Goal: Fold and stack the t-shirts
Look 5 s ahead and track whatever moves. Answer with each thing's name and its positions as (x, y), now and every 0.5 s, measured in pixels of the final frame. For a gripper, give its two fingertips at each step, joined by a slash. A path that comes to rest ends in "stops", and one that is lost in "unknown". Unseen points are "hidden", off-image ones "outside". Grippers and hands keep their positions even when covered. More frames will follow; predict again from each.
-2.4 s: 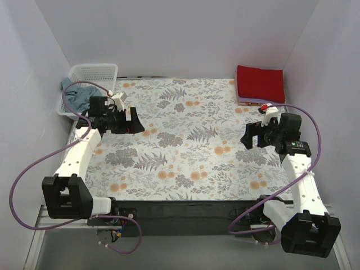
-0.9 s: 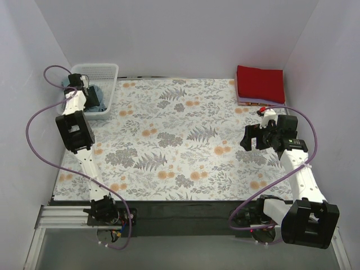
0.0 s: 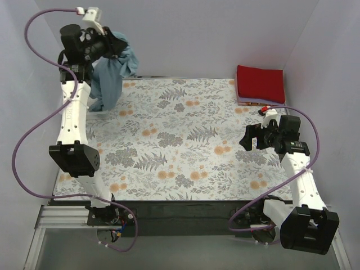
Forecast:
blue t-shirt: (112, 73) (168, 87) (169, 143) (169, 145) (169, 145) (168, 144) (169, 138) (170, 138) (171, 137) (192, 138) (197, 143)
robot's left gripper: (124, 43)/(127, 43) (149, 38)/(151, 39) (127, 122)/(138, 121) (134, 141)/(144, 146) (179, 129)/(184, 144) (189, 133)/(190, 134) (178, 108)/(179, 109) (186, 106)/(187, 107) (188, 107)/(189, 107) (175, 134)/(178, 138) (170, 122)/(180, 134)
robot's right gripper: (241, 141)/(257, 137) (241, 141)/(257, 137) (243, 142)/(259, 136) (228, 138)/(240, 130) (228, 128)/(240, 123) (231, 131)/(243, 127) (215, 137)/(223, 132) (205, 146)/(212, 136) (205, 138)/(205, 138) (238, 90)/(238, 90) (179, 99)/(179, 99)

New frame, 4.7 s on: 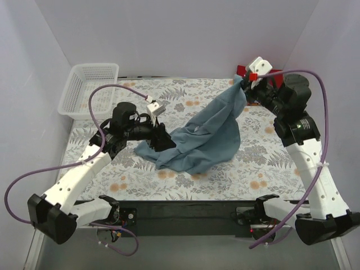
blue t-shirt: (202, 138) (194, 146) (183, 151) (173, 155) (169, 155) (167, 149) (174, 118) (178, 131) (183, 152) stops
robot's left gripper: (171, 137)/(176, 144) (172, 120)/(183, 130) (167, 123)/(168, 124) (129, 151)/(130, 152) (129, 144)/(130, 145) (129, 140)/(130, 140) (127, 77)/(128, 77) (131, 138)/(132, 140) (131, 164)/(134, 181) (131, 161)/(137, 166) (128, 157)/(138, 161)
robot's right gripper: (235, 79)/(235, 79) (173, 104)/(173, 104) (168, 111)/(175, 97) (211, 154)/(216, 141) (213, 166)/(214, 156) (206, 167)/(206, 167) (231, 84)/(231, 84) (232, 138)/(232, 138) (228, 168)/(228, 160) (240, 168)/(241, 162) (240, 163)/(243, 158)

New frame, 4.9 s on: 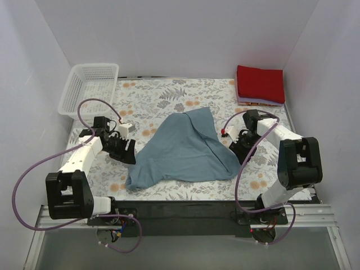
blue t-shirt: (183, 152) (183, 150) (185, 136) (185, 136) (185, 136) (185, 136) (185, 136) (185, 136) (185, 136) (183, 124) (182, 91)
robot's left gripper: (127, 159)/(136, 163) (141, 153)/(143, 154) (144, 128)/(150, 131) (131, 117)/(142, 122) (129, 124)/(143, 127) (138, 135)/(148, 142) (133, 139)/(142, 147) (131, 141)/(136, 147) (132, 137)/(133, 138) (116, 96)/(118, 97) (95, 52)/(97, 52)
robot's right gripper: (241, 164)/(244, 159) (240, 160)/(241, 159) (245, 162)/(247, 160) (243, 160)/(245, 155) (240, 167)/(242, 161) (241, 163)/(241, 163) (241, 163)/(241, 163) (241, 162)/(241, 162) (241, 161)/(241, 161) (246, 119)/(246, 119) (272, 54)/(272, 54)

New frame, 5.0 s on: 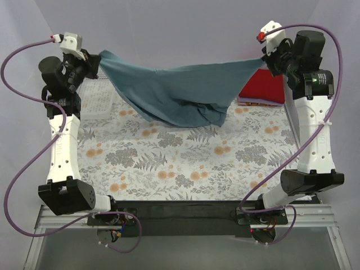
blue t-shirt: (182, 91) (186, 97) (183, 127) (188, 160) (187, 158) (187, 157) (187, 159) (188, 167) (188, 169) stops
robot's left gripper: (98, 55)/(100, 56) (63, 46)/(66, 47) (3, 29)/(8, 30) (100, 71)/(102, 72) (136, 90)/(137, 91) (137, 90)/(138, 91) (138, 109)/(139, 110) (138, 131)/(139, 132) (139, 154)/(140, 155) (138, 139)/(139, 140) (137, 153)/(138, 154)
robot's right gripper: (268, 58)/(268, 58) (332, 37)/(332, 37) outside (265, 79)/(265, 79) (243, 97)/(243, 97) (243, 93)/(243, 93) (246, 99)/(246, 99) (248, 114)/(248, 114) (249, 124)/(249, 124) (252, 116)/(252, 116) (253, 126)/(253, 126)

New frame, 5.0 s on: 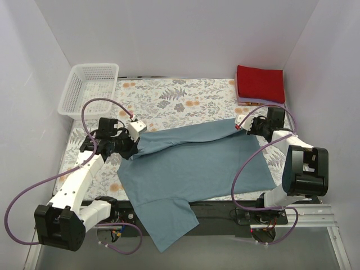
robot's left gripper: (137, 150)/(138, 151) (137, 158)/(138, 159) (139, 157)/(144, 165) (148, 145)/(154, 148) (148, 145)/(155, 148) (157, 149)/(158, 149) (153, 143)/(156, 145) (150, 144)/(155, 147) (163, 146)/(164, 147) (174, 167)/(177, 171) (143, 144)/(146, 146)
robot's right gripper: (253, 124)/(253, 124) (253, 128)/(253, 128) (255, 138)/(258, 125) (254, 121)/(260, 110) (252, 124)/(259, 114) (254, 124)/(260, 114) (254, 123)/(260, 113) (255, 123)/(260, 113) (255, 124)/(261, 114) (256, 125)/(261, 115) (248, 127)/(253, 119)

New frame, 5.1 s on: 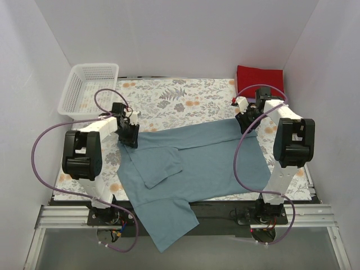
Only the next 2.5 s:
blue t-shirt: (188, 170) (185, 157) (183, 147) stops
robot's left gripper: (133, 146)/(137, 146) (137, 119)/(140, 119) (134, 107)/(147, 114) (136, 134)/(145, 144) (134, 147)/(143, 156) (139, 174)/(141, 182)
robot's right gripper: (242, 133)/(246, 129) (243, 124)/(248, 121) (245, 126)/(255, 114) (256, 180)/(259, 171) (256, 176)/(259, 167) (256, 172)/(256, 172)

